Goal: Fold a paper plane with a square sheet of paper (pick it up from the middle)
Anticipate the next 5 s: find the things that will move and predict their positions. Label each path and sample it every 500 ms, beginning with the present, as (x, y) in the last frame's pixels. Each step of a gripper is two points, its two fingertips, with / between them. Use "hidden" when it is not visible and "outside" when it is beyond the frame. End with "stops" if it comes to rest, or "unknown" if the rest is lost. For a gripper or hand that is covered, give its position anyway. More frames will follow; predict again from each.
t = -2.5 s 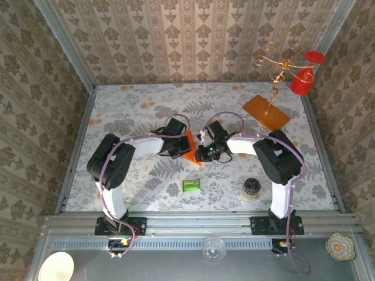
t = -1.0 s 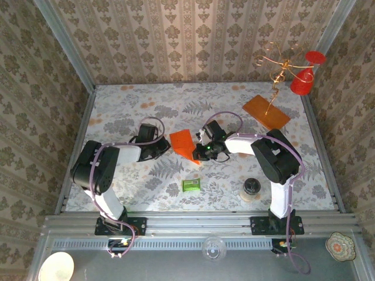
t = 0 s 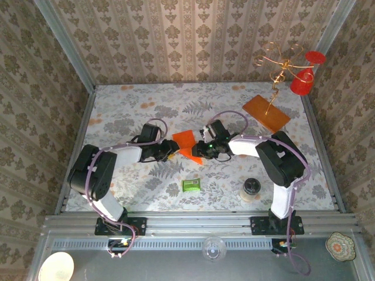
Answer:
robot's left gripper: (174, 154)/(179, 149) (177, 150)/(181, 147) (177, 152)/(181, 148) (181, 148)/(183, 145) (184, 145)/(186, 143) (184, 146)/(184, 146) (186, 145)/(186, 145) (187, 145)/(187, 145) (187, 145)/(187, 145) (187, 145)/(187, 145) (180, 144)/(183, 140)
robot's right gripper: (193, 153)/(198, 154) (194, 154)/(198, 155) (194, 154)/(198, 155) (194, 154)/(198, 155) (195, 154)/(198, 155) (195, 152)/(200, 153) (195, 152)/(204, 149) (194, 157)/(200, 154) (196, 156)/(201, 153) (198, 155)/(201, 153) (197, 156)/(198, 156)

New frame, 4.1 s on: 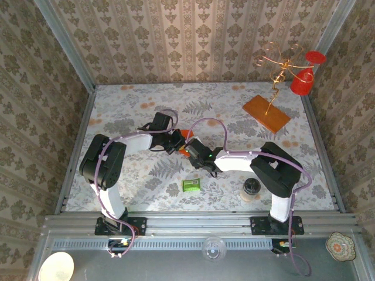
robot's left gripper: (187, 145)/(187, 145) (187, 145)/(187, 145) (175, 142)/(179, 138) (166, 145)/(171, 141) (179, 151)/(185, 146) (181, 152)/(186, 148) (181, 153)/(188, 149) stops
robot's right gripper: (197, 156)/(202, 153) (198, 155)/(201, 153) (196, 157)/(197, 157) (193, 158)/(193, 158) (193, 159)/(193, 159) (193, 160)/(194, 160) (193, 160)/(194, 159) (193, 158)/(197, 158) (193, 158)/(197, 158) (195, 162)/(198, 162) (196, 164)/(198, 164)

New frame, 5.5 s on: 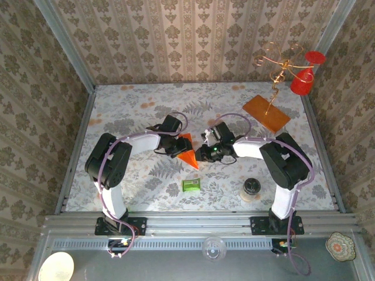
robot's left gripper: (181, 154)/(190, 150) (181, 154)/(190, 150) (182, 150)/(191, 146) (189, 139)/(192, 138) (188, 144)/(189, 143) (187, 146)/(188, 145) stops

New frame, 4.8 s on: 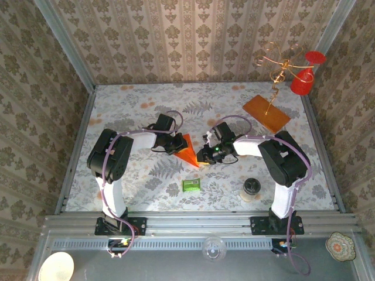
robot's right gripper: (197, 161)/(199, 162) (196, 164)/(198, 165) (198, 152)/(201, 152) (190, 157)/(192, 157) (191, 159)/(192, 159) (192, 161)/(193, 161) (193, 166)/(195, 166) (193, 165)/(195, 166) (193, 170)/(195, 171) (193, 160)/(195, 160) (189, 157)/(191, 157)

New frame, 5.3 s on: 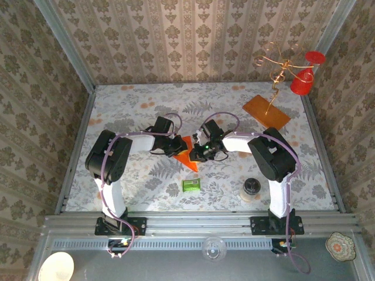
robot's left gripper: (186, 150)/(187, 149) (186, 150)/(187, 149) (177, 142)/(179, 141) (172, 131)/(173, 130) (185, 148)/(186, 147) stops
robot's right gripper: (190, 160)/(191, 160) (192, 161)/(193, 161) (194, 161)/(194, 161) (195, 161)/(196, 161) (197, 161)/(197, 161) (194, 156)/(195, 157) (197, 162)/(198, 162) (203, 169)/(203, 169) (198, 159)/(199, 159) (192, 157)/(193, 157) (202, 170)/(203, 170)

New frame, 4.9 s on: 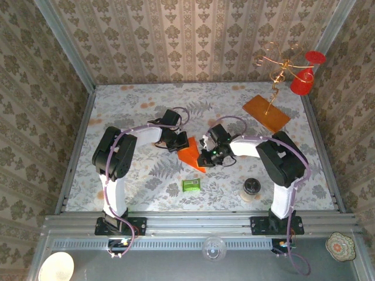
orange folded paper: (189, 153) (189, 153) (189, 152) (188, 152) (190, 134) (192, 124) (195, 122) (187, 125) (163, 126) (168, 133) (175, 139)
robot's left gripper: (186, 148)/(187, 147) (187, 148)/(188, 147) (178, 139)/(185, 135) (174, 146)/(181, 141) (183, 134)/(189, 129) (193, 127)/(197, 124) (196, 123)/(197, 123) (189, 126)/(190, 126) (170, 123)/(171, 124) (174, 137)/(175, 137) (178, 142)/(180, 144)
robot's right gripper: (198, 166)/(199, 166) (208, 168)/(211, 169) (195, 149)/(201, 149) (194, 149)/(194, 149) (198, 128)/(198, 128) (199, 120)/(199, 121) (200, 120)/(200, 120) (214, 120)/(220, 123) (227, 129)/(237, 132) (232, 128)/(241, 132) (237, 128)/(246, 132)

